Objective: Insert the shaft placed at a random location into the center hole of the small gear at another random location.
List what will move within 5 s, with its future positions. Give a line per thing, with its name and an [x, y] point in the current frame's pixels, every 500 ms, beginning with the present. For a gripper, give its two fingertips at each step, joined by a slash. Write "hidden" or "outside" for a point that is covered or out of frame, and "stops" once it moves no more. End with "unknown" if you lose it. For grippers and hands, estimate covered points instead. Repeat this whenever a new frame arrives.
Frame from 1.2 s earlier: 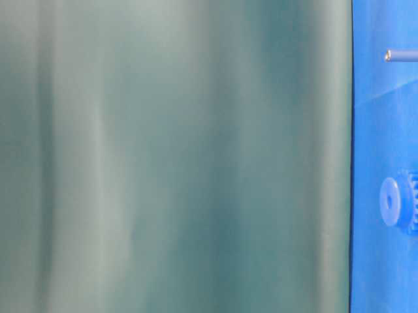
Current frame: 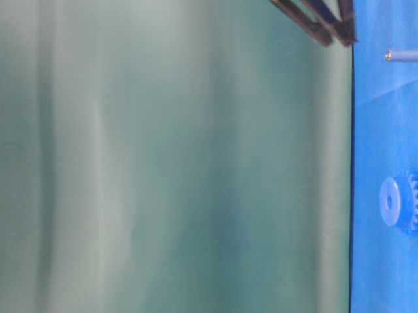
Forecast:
light blue metal shaft: [412, 55] [412, 55] [412, 55] [385, 56] [361, 66] [350, 120] [337, 196] [344, 202] [364, 202] [342, 203] [352, 203]
black robot gripper: [350, 44]/[328, 44] [391, 58]/[370, 56] [405, 65]/[391, 65] [372, 65]/[366, 65] [347, 75]/[343, 75] [337, 129]/[333, 127] [327, 206]/[325, 203] [334, 211]/[331, 207] [353, 213]/[350, 209] [331, 213]/[329, 209] [341, 213]/[338, 209]

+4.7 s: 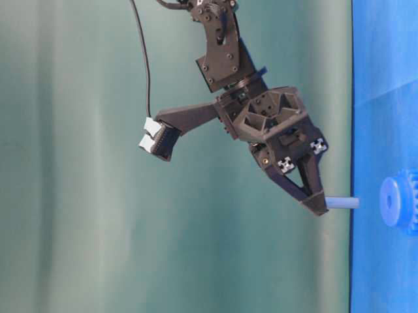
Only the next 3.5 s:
light blue metal shaft: [333, 203] [364, 202] [388, 201] [399, 200] [403, 200] stops
black robot gripper: [323, 213]/[320, 209] [354, 213]/[351, 209] [378, 212]/[375, 208] [386, 212]/[384, 208] [391, 218]/[380, 204] [369, 223]/[349, 200] [339, 191]/[321, 171] [309, 149]/[295, 135]

